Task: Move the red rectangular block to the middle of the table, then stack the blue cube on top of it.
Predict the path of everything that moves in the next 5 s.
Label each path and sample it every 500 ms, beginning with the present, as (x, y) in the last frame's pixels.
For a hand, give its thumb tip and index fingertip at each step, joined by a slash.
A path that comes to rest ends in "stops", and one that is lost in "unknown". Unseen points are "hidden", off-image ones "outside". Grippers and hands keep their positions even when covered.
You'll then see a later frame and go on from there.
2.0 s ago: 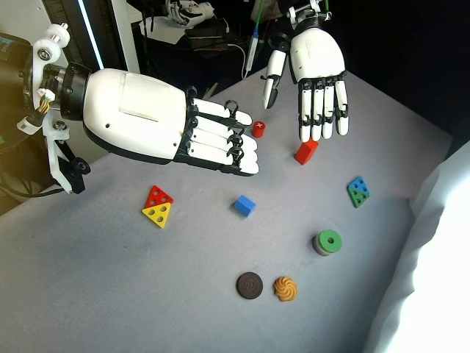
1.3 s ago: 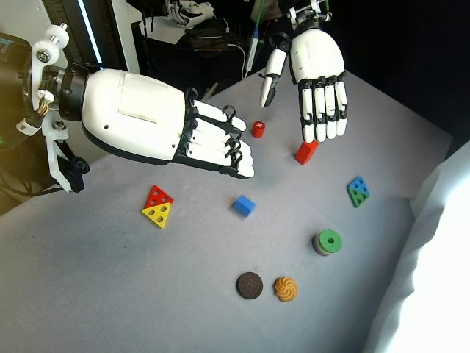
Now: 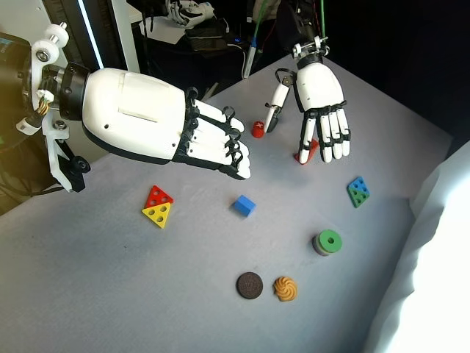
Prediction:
right robot hand: (267, 132)/(303, 163) (276, 137)/(312, 165) (279, 139)/(315, 167) (283, 144)/(318, 170) (285, 144)/(319, 170) (284, 144)/(319, 169) (283, 144)/(318, 169) (282, 147)/(315, 171) (286, 152)/(319, 176) (286, 151)/(317, 175) (290, 149)/(319, 171)

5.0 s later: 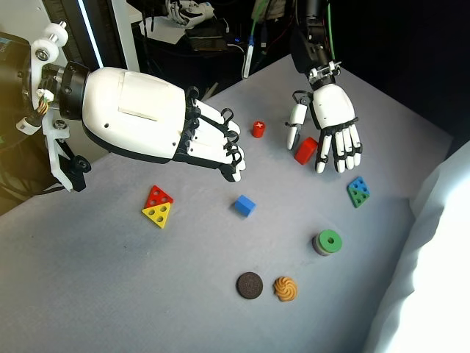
red rectangular block: (306, 151) (305, 150) (305, 150) (304, 148) (302, 147) (300, 148) (299, 148) (298, 149) (296, 149) stops
right robot hand: (290, 149)/(319, 171) (292, 149)/(318, 171) (294, 149)/(316, 170) (296, 146)/(312, 163) (297, 143)/(309, 158) (298, 142)/(310, 155) (299, 141)/(310, 152) (298, 141)/(309, 152) (294, 141)/(309, 152) (290, 142)/(310, 157) (286, 143)/(311, 163)

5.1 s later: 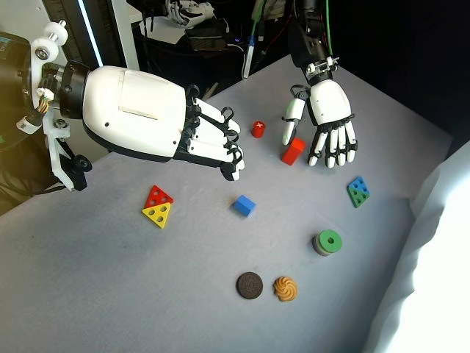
right robot hand: (286, 143)/(311, 164) (281, 144)/(307, 165) (277, 144)/(303, 166) (275, 145)/(301, 168) (278, 148)/(302, 171) stops

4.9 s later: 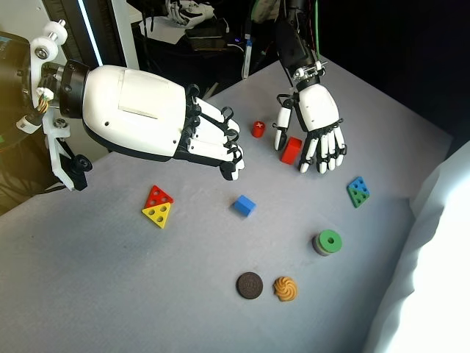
red rectangular block: (292, 151) (292, 151) (292, 150) (292, 150) (292, 150) (292, 149) (292, 149) (289, 147) (293, 148) (285, 154) (270, 163)
right robot hand: (278, 149)/(303, 171) (281, 149)/(308, 169) (283, 148)/(311, 165) (283, 146)/(312, 162) (283, 145)/(311, 161) (283, 145)/(310, 161) (283, 145)/(311, 160) (282, 140)/(297, 152) (286, 141)/(302, 153) (279, 146)/(295, 160) (265, 155)/(280, 169)

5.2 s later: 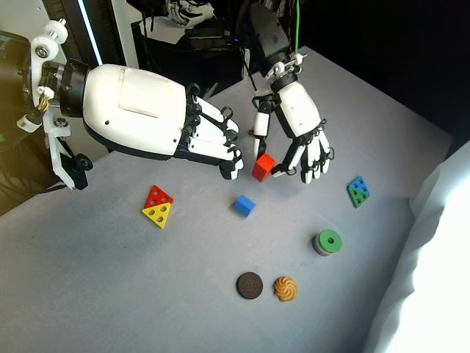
red rectangular block: (263, 168) (252, 173) (254, 177) stops
left robot hand: (179, 116)/(237, 131) (179, 116)/(236, 131) (179, 116)/(236, 132) (179, 116)/(236, 132) (179, 116)/(236, 132) (179, 116)/(235, 132) (174, 122)/(235, 144) (171, 144)/(241, 178) (199, 171)/(258, 199) (222, 191)/(274, 214) (236, 193)/(287, 214)
right robot hand: (258, 160)/(273, 174) (248, 164)/(262, 180) (249, 168)/(265, 184) (248, 171)/(269, 188) (248, 172)/(275, 190) (256, 162)/(296, 183) (263, 151)/(314, 175) (271, 138)/(322, 166) (276, 131)/(324, 155) (282, 126)/(327, 147) (287, 124)/(332, 143)

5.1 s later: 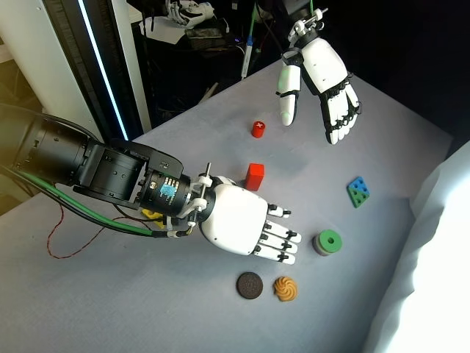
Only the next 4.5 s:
left robot hand: (237, 193)/(289, 214) (238, 195)/(280, 213) (239, 197)/(271, 211) (240, 199)/(261, 210) (257, 196)/(280, 207) (267, 182)/(290, 192) (270, 156)/(292, 165) (272, 147)/(295, 155) (265, 150)/(286, 157) (261, 152)/(282, 159)
right robot hand: (287, 124)/(333, 143) (289, 124)/(334, 142) (292, 123)/(335, 142) (294, 123)/(336, 141) (295, 122)/(338, 141) (296, 122)/(339, 140) stops

